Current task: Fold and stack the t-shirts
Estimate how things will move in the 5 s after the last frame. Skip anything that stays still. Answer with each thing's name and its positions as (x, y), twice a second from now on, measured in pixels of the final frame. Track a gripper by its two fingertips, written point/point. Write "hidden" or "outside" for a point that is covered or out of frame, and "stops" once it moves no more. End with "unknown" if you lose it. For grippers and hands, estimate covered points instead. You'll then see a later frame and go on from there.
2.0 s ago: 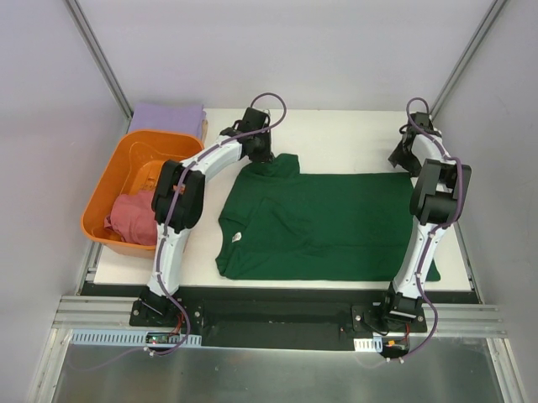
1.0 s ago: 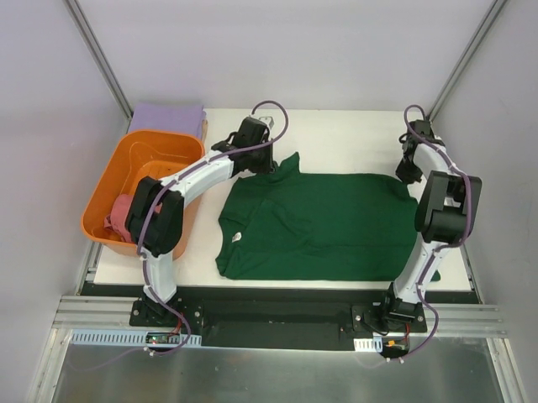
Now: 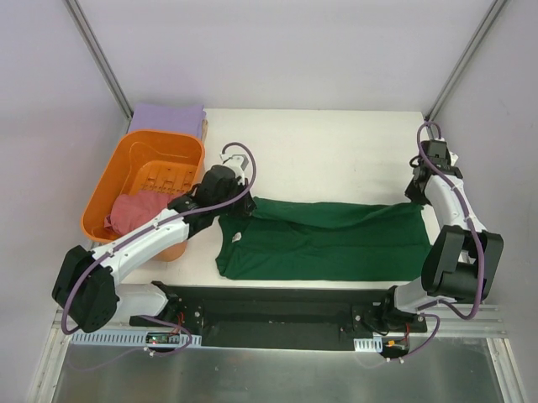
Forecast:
green t-shirt: (323, 241) (323, 243) (323, 243) (323, 243) (323, 243) (323, 243) (323, 240) (324, 224) (328, 215) stops
robot's left gripper: (256, 205)/(256, 205) (251, 225)/(251, 225) (235, 229)/(258, 231) (248, 220)/(273, 220) (264, 240)/(265, 240) (256, 259)/(271, 268) (265, 233)/(289, 235) (272, 197)/(294, 189) (297, 145)/(317, 139) (299, 147)/(320, 146) (299, 182)/(323, 185)
robot's right gripper: (418, 201)/(418, 201) (418, 208)/(419, 208) (415, 203)/(441, 220) (356, 222)/(376, 236) (356, 223)/(376, 236) (359, 225)/(380, 238) (359, 224)/(380, 237) (349, 234)/(370, 248) (318, 238)/(340, 247) (342, 226)/(368, 234) (342, 241)/(367, 251)

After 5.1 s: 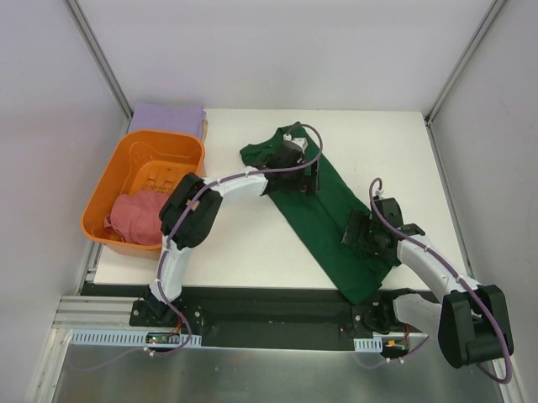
green t-shirt: (326, 213) (312, 200) (308, 199) (308, 199) (308, 199) (308, 199) (308, 199) (307, 202) (303, 209) (302, 202) (302, 186)
robot's left gripper: (295, 185)/(318, 187) (289, 155)/(309, 150) (284, 162)/(305, 161) (279, 201)/(303, 207) (265, 262)/(285, 266) (275, 277)/(283, 278) (280, 276)/(280, 276) (277, 277)/(277, 277) (272, 289)/(272, 289) (275, 243)/(275, 243) (274, 198)/(274, 198)
robot's right gripper: (341, 241)/(365, 250) (316, 251)/(339, 257) (307, 253)/(331, 256) (333, 246)/(358, 252) (338, 261)/(363, 272) (337, 262)/(361, 272) (336, 263)/(356, 272) (344, 272)/(344, 272) (333, 285)/(333, 285) (331, 248)/(331, 248) (335, 199)/(335, 199)

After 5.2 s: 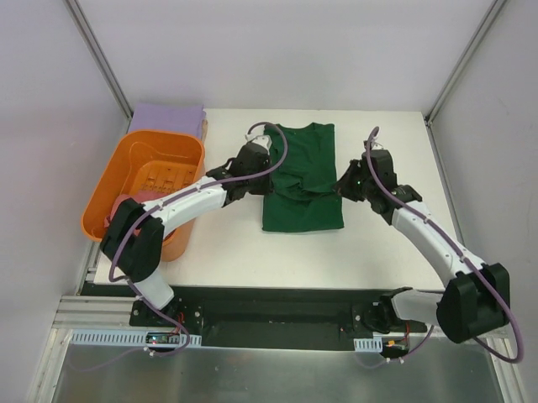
green t-shirt: (302, 179) (302, 177) (301, 177) (301, 176) (301, 176) (301, 176) (302, 179) (295, 204) (287, 228) (285, 228) (284, 222)
robot's left gripper: (272, 186)/(272, 186) (271, 175)/(271, 175) (264, 177)/(275, 177) (250, 199)/(274, 198) (257, 220)/(273, 217) (267, 219)/(273, 218) (271, 219)/(271, 219) (265, 241)/(265, 241) (254, 242)/(254, 242) (246, 231)/(246, 231) (243, 206)/(243, 206)
robot's right gripper: (334, 187)/(334, 187) (330, 174)/(330, 174) (326, 171)/(336, 176) (317, 192)/(339, 197) (329, 221)/(348, 231) (329, 216)/(338, 222) (334, 224)/(335, 225) (335, 243)/(335, 243) (334, 248)/(334, 248) (324, 231)/(324, 231) (326, 213)/(326, 213)

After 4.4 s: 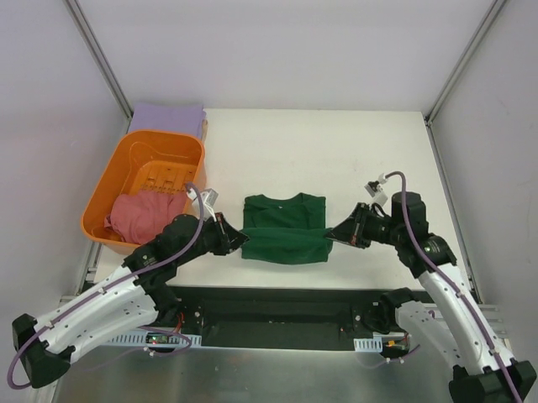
green t-shirt: (285, 229) (284, 223) (283, 218) (283, 211) (284, 203) (287, 202) (286, 203) (285, 210) (283, 216) stops
robot's left gripper: (247, 235)/(247, 235) (245, 210)/(245, 210) (241, 200)/(241, 200) (247, 183)/(247, 183) (245, 174)/(262, 169) (258, 169)/(281, 166) (269, 183)/(290, 178) (271, 171)/(291, 163) (255, 207)/(278, 204) (253, 195)/(277, 194) (243, 203)/(266, 199)
robot's right gripper: (326, 235)/(326, 235) (327, 216)/(327, 216) (326, 205)/(326, 205) (326, 192)/(326, 192) (324, 180)/(329, 184) (311, 176)/(331, 183) (289, 219)/(309, 219) (290, 227)/(310, 227) (298, 243)/(318, 241) (294, 201)/(314, 200) (289, 183)/(306, 191)

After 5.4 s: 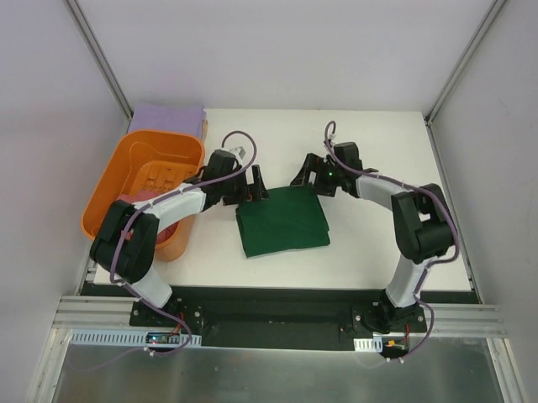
green t-shirt: (282, 221) (282, 221) (282, 221) (288, 218) (292, 215) (271, 189) (246, 151) (217, 121) (195, 116) (181, 106) (174, 111)
robot's left gripper: (246, 199)/(269, 196) (233, 224)/(257, 220) (230, 234)/(252, 225) (248, 224)/(256, 220) (261, 211)/(261, 211) (248, 172)/(248, 172) (219, 122)/(219, 122) (199, 96)/(199, 96) (180, 89)/(180, 89) (165, 78)/(165, 78) (152, 90)/(153, 90)
robot's right gripper: (292, 183)/(310, 190) (337, 207)/(358, 212) (337, 224)/(359, 228) (335, 225)/(356, 228) (344, 221)/(365, 225) (355, 218)/(378, 224) (360, 218)/(385, 225) (362, 220)/(387, 229) (363, 219)/(389, 229) (366, 220)/(392, 231) (368, 221)/(395, 232)

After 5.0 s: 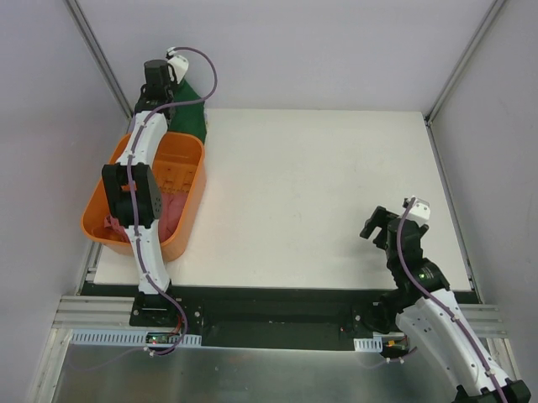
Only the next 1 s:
green t-shirt: (175, 112) (164, 110) (158, 114)
robot's left gripper: (153, 90)/(153, 90) (127, 94)/(127, 94) (111, 88)/(140, 92)

